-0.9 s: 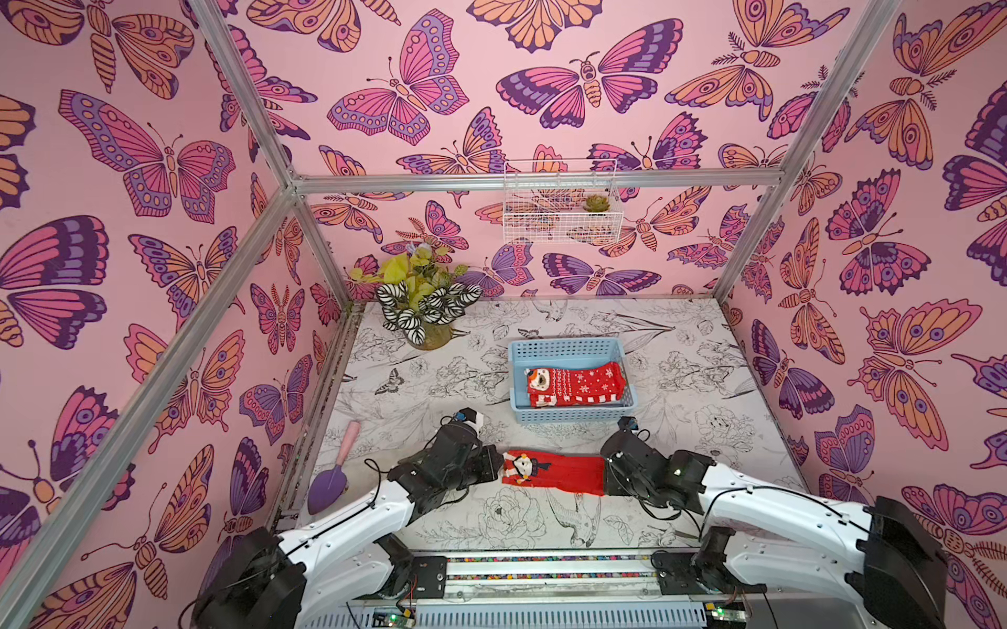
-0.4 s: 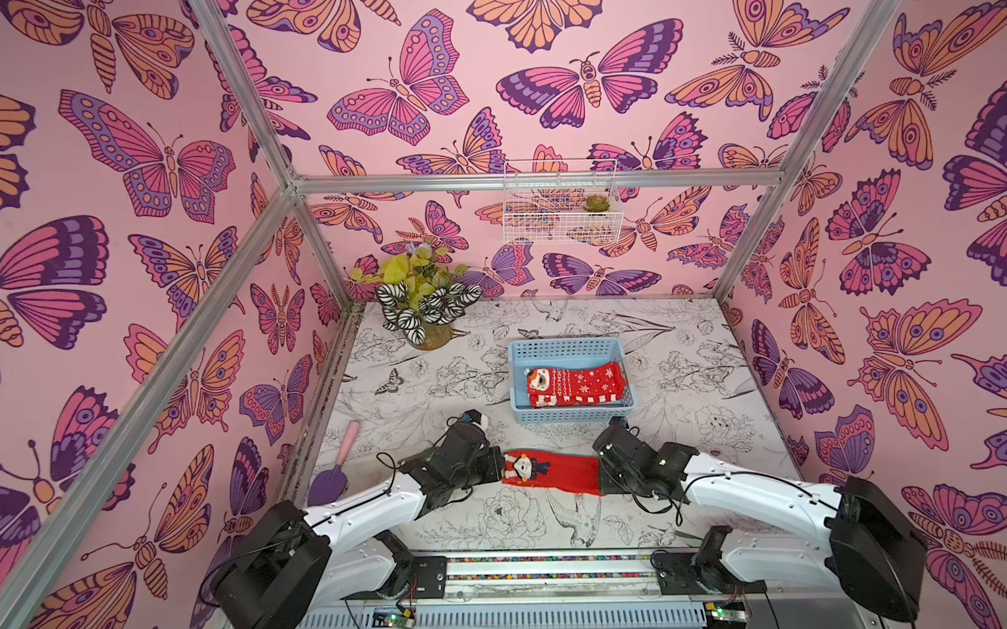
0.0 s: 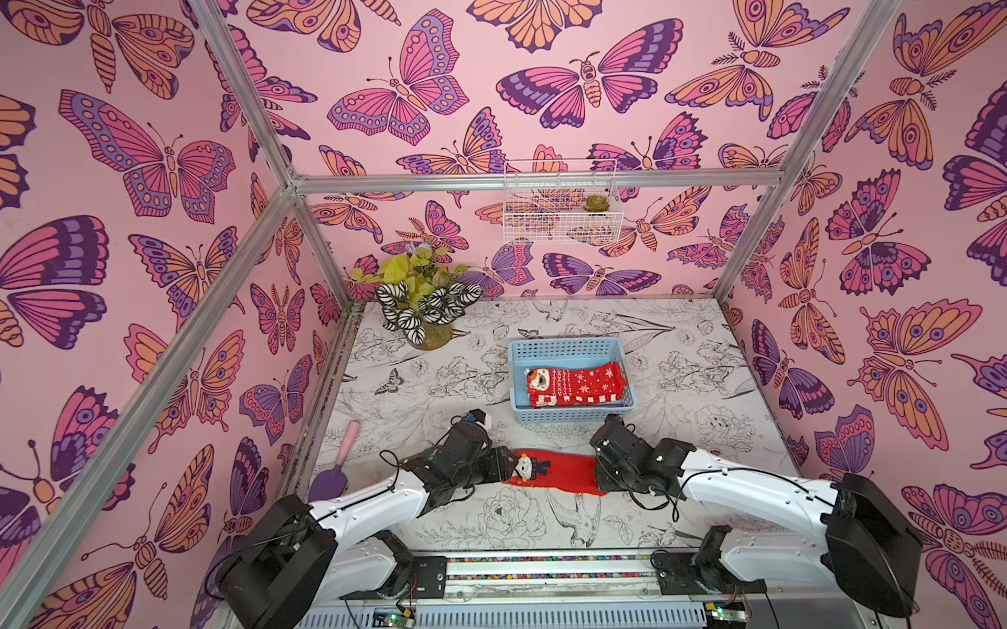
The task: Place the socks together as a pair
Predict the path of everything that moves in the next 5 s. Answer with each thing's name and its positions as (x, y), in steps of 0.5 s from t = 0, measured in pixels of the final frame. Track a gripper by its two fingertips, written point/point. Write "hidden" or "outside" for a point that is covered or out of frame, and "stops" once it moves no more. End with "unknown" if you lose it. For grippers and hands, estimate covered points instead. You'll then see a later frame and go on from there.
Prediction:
red sock with cartoon figure: (557, 472) (557, 472) (557, 472) (557, 472) (557, 472) (557, 472) (557, 472) (556, 468) (563, 436) (575, 393) (577, 378)
robot's left gripper: (497, 463)/(518, 460) (508, 454)/(514, 453) (524, 463)/(529, 462) (516, 473)/(522, 472) (512, 459)/(525, 459) (491, 467)/(512, 462) (499, 473)/(514, 469) (510, 471)/(511, 471) (517, 438)/(518, 438) (542, 378)/(543, 378) (535, 376)/(536, 376)
robot's right gripper: (595, 473)/(607, 474) (601, 463)/(603, 464) (583, 461)/(583, 461) (585, 468)/(585, 468) (595, 453)/(604, 455) (603, 467)/(622, 472) (595, 469)/(608, 472) (600, 467)/(601, 467) (615, 423)/(616, 423) (640, 369)/(641, 369) (616, 367)/(616, 368)

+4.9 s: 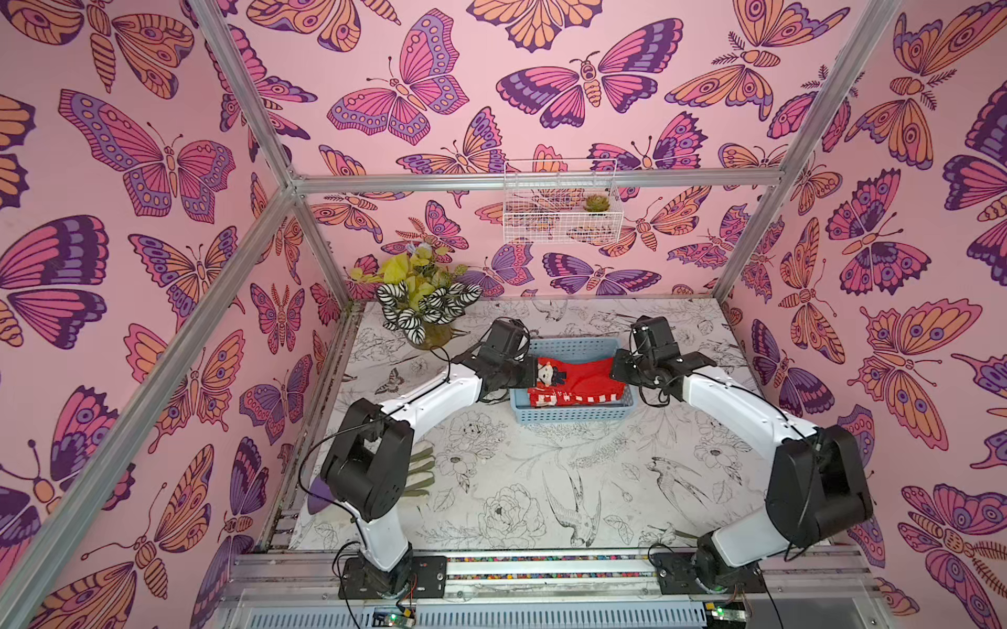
robot's left gripper: (535, 374)/(536, 374) (531, 377)/(539, 378) (507, 359)/(534, 362) (438, 394)/(483, 399) (385, 405)/(431, 395) (369, 413)/(410, 398) (379, 419)/(419, 410) (384, 392)/(424, 386) stops
robot's right gripper: (617, 366)/(617, 366) (613, 365)/(618, 367) (623, 343)/(640, 348) (663, 352)/(701, 361) (671, 384)/(717, 393) (664, 395)/(708, 399) (661, 393)/(703, 397) (661, 385)/(703, 390) (664, 375)/(704, 381) stops

